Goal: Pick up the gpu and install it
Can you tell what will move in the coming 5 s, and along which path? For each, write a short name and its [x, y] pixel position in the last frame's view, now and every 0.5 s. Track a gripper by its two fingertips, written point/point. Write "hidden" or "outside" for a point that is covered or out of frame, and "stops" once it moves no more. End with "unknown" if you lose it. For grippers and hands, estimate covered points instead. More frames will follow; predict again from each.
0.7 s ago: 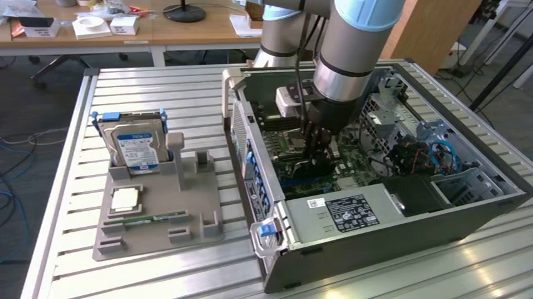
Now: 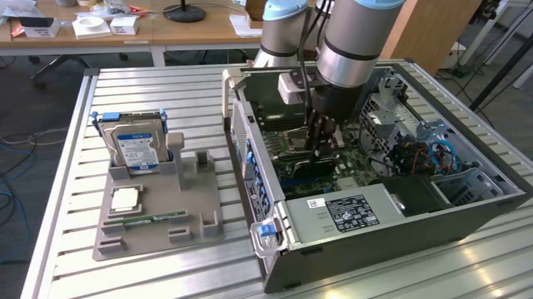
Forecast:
gripper: [309, 149]/[314, 158] [312, 141]/[317, 151] [315, 132]/[320, 141] [316, 127]/[322, 137] stops

